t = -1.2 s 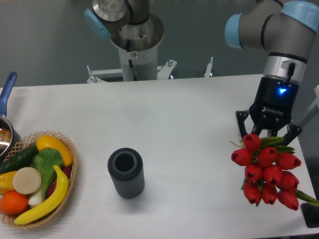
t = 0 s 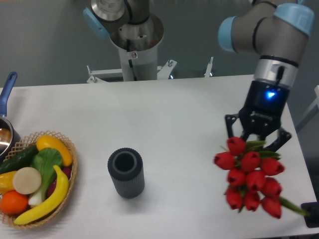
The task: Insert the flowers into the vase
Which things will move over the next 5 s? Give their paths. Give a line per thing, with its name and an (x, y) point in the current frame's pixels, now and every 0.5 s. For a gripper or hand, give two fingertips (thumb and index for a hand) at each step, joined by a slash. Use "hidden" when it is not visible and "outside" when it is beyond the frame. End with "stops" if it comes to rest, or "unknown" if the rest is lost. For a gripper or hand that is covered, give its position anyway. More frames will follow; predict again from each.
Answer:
red tulip bouquet: (252, 176) (185, 170) (138, 154) (94, 141) (92, 144) (101, 150) (111, 155) (115, 162) (119, 161) (115, 152) (111, 142)
dark grey ribbed vase: (126, 173) (126, 173) (126, 173) (126, 173) (126, 173) (126, 173) (126, 173) (126, 173) (126, 173) (123, 166) (118, 157)
human hand: outside outside outside outside outside (116, 235)/(134, 225) (127, 224)/(152, 204) (118, 219)/(152, 200) (112, 205)/(148, 187) (110, 184)/(141, 165) (108, 174)/(135, 155)
gripper: (252, 168)/(237, 164) (195, 175)/(181, 167) (139, 158)/(128, 147) (109, 157)/(100, 145) (105, 158)/(97, 146) (113, 164)/(105, 152) (121, 169)/(113, 157) (132, 176)/(115, 152) (152, 172)/(130, 149) (195, 163)/(169, 146) (273, 125)/(239, 118)

